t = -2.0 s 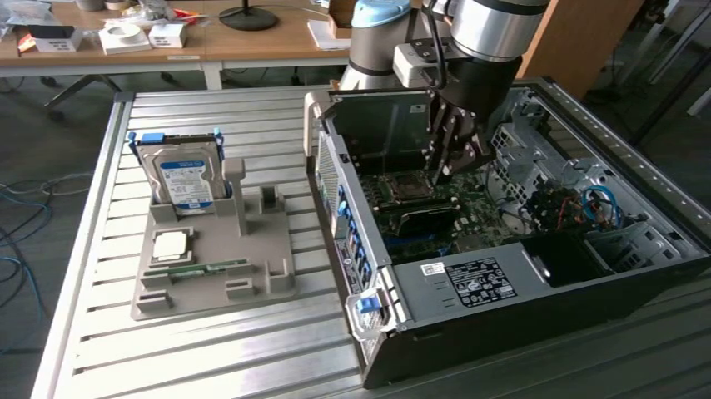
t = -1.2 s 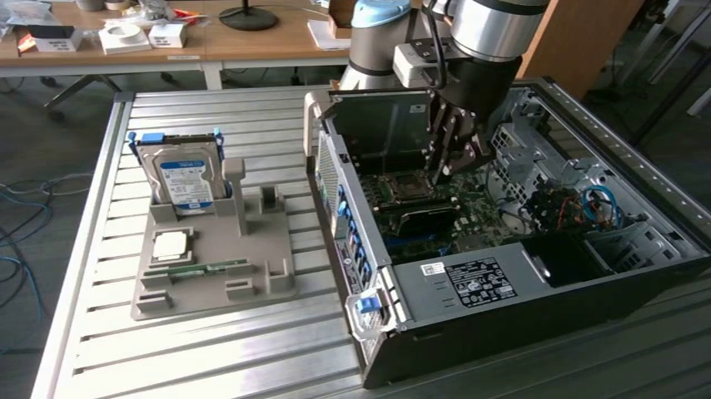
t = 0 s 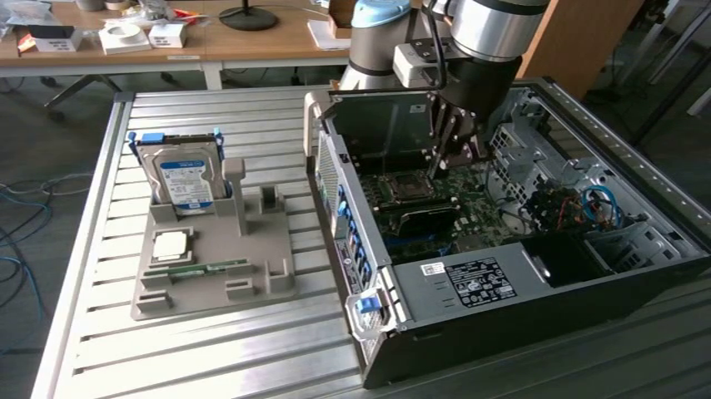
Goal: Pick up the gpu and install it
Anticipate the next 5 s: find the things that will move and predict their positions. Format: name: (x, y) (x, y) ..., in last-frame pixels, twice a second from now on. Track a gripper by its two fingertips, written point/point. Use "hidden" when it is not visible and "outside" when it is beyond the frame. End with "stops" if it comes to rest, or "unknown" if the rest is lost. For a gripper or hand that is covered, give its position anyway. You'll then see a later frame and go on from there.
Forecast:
gripper: (438, 175)/(439, 175) (438, 175)/(439, 175) (438, 175)/(438, 175) (437, 178)/(437, 179) (436, 182)/(436, 182) (435, 185)/(435, 185) stops

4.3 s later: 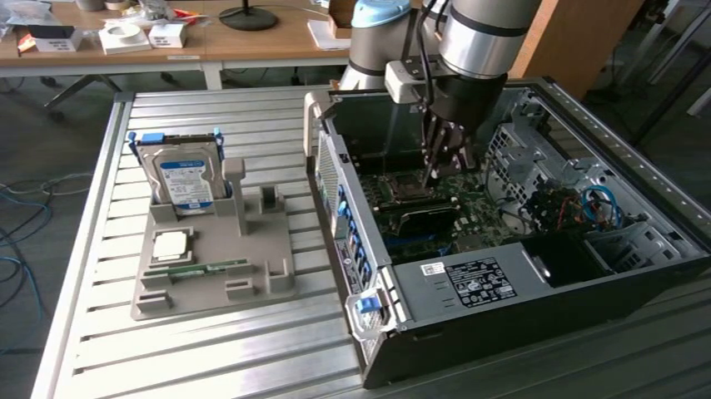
gripper: (431, 183)/(431, 183) (430, 185)/(430, 186) (429, 188)/(429, 188) (428, 190)/(428, 190) (424, 190)/(424, 191) (422, 191)/(422, 192) (422, 192)/(422, 193) (421, 195)/(421, 195) stops

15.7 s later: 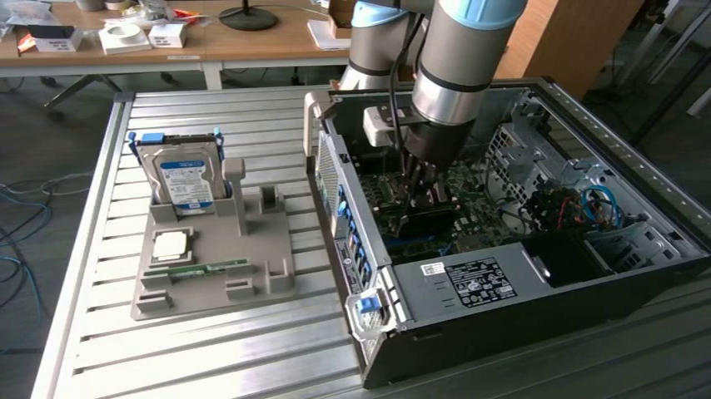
gripper: (411, 210)/(412, 210) (411, 210)/(411, 210) (411, 211)/(411, 211) (411, 211)/(411, 211) (411, 211)/(411, 211) (411, 211)/(411, 211) (411, 211)/(411, 211) (412, 208)/(412, 208) (413, 204)/(413, 204) (415, 199)/(415, 199) (417, 192)/(417, 192)

